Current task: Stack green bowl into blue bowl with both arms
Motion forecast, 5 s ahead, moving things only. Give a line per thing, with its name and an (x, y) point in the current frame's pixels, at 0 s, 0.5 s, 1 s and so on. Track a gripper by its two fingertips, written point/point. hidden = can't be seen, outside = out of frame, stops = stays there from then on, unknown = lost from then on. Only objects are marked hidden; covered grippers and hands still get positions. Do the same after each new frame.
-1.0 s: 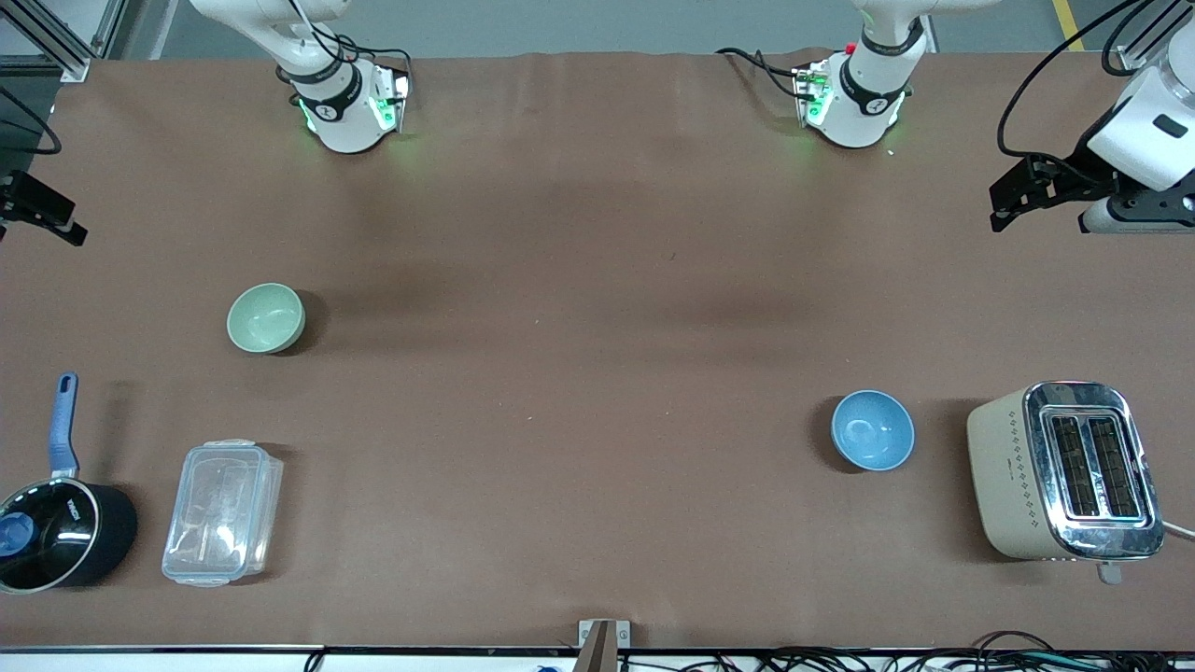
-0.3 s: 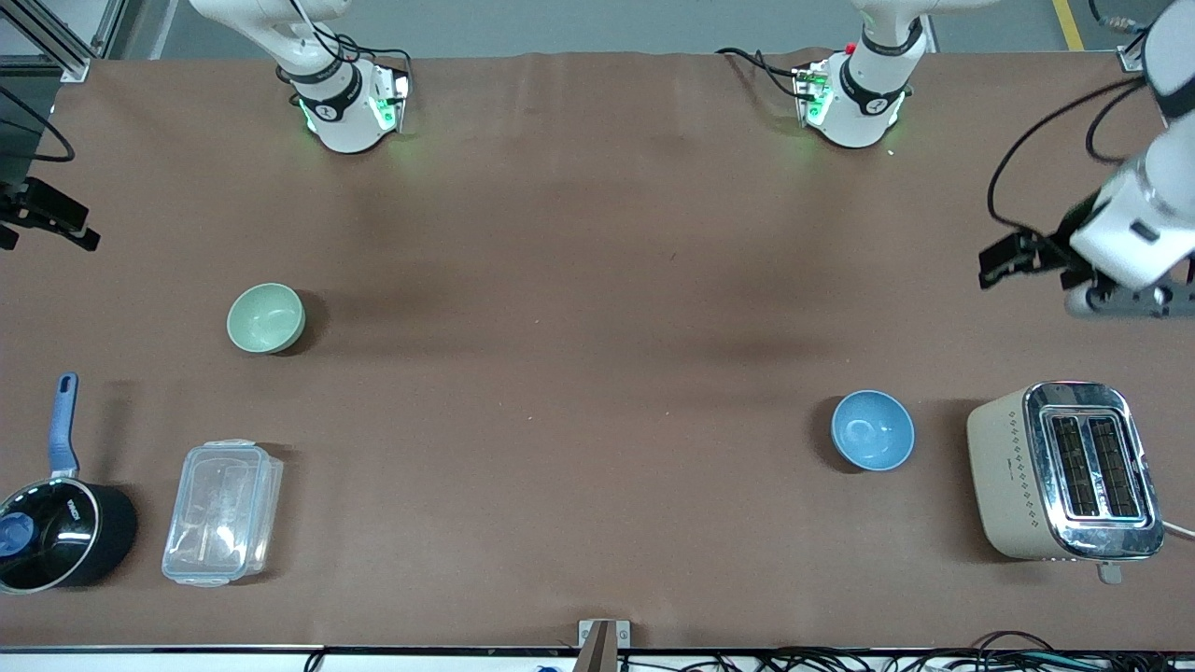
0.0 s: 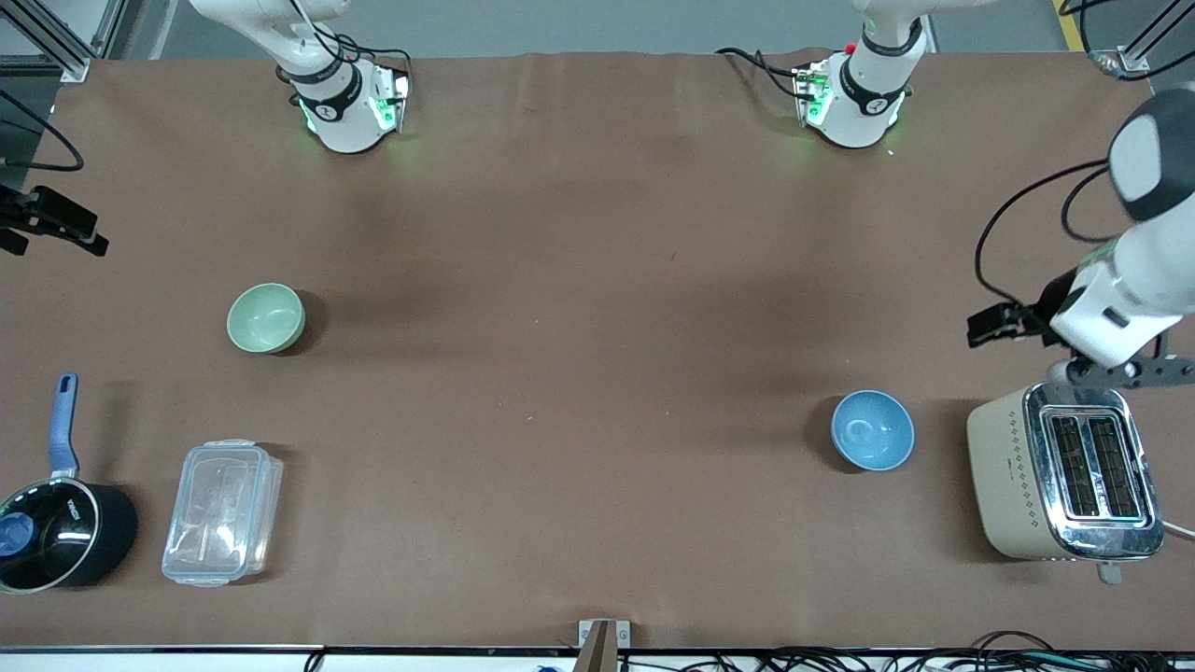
green bowl: (265, 319) (265, 319) (265, 319) (265, 319) (267, 319) (271, 319) (269, 324) (253, 341) (330, 351) (434, 346) (518, 332)
blue bowl: (872, 431) (872, 431) (872, 431) (872, 431) (846, 429) (792, 424) (689, 390) (608, 351) (592, 351) stops
robot's left gripper: (972, 343)/(1040, 342) (934, 396)/(995, 396) (911, 420)/(958, 420) (894, 432)/(928, 432) (895, 434)/(899, 434) (829, 424)/(831, 423) (719, 383)/(721, 382) (639, 342)/(641, 341) (622, 343)/(625, 342) (621, 371)/(648, 362) (731, 398)/(789, 376)
robot's right gripper: (28, 249)/(103, 250) (50, 270)/(117, 274) (97, 295)/(155, 296) (161, 315)/(204, 314) (199, 326)/(230, 324) (239, 324)/(249, 324) (247, 324)/(248, 324) (231, 339)/(232, 339) (304, 345)/(306, 345) (412, 342)/(414, 343) (493, 322)/(495, 322)

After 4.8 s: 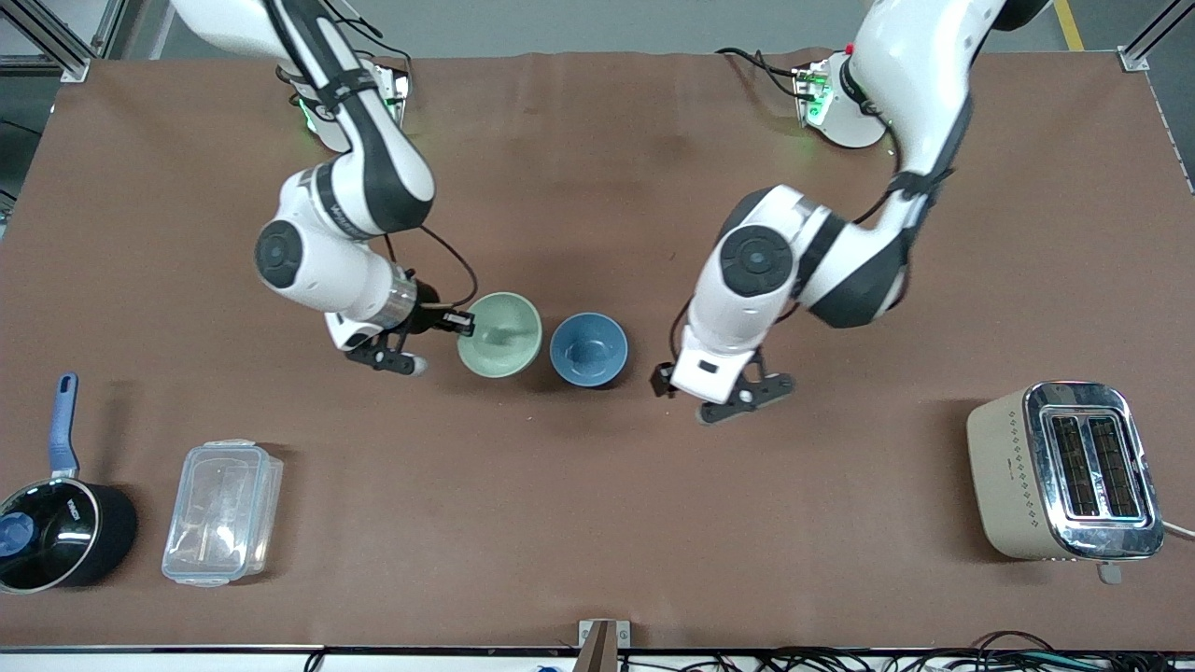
green bowl: (499, 334) (546, 330) (576, 338) (584, 346) stops
robot's left gripper: (671, 392)/(722, 372) (831, 386)/(898, 366) (910, 320)/(988, 306) (983, 260)/(1061, 255) (982, 229)/(1060, 226) (982, 226)/(1061, 227) (979, 226)/(1058, 228) (970, 238)/(1047, 241) (966, 244)/(1042, 247) (968, 245)/(1044, 247) (971, 253)/(1047, 254)
robot's right gripper: (468, 329)/(470, 330) (522, 322)/(524, 322) (544, 329)/(547, 329) (549, 336)/(553, 337) (539, 337)/(561, 343) (452, 337)/(503, 350) (265, 349)/(323, 360) (99, 336)/(163, 351) (10, 293)/(80, 306) (6, 254)/(85, 265) (6, 229)/(85, 240)

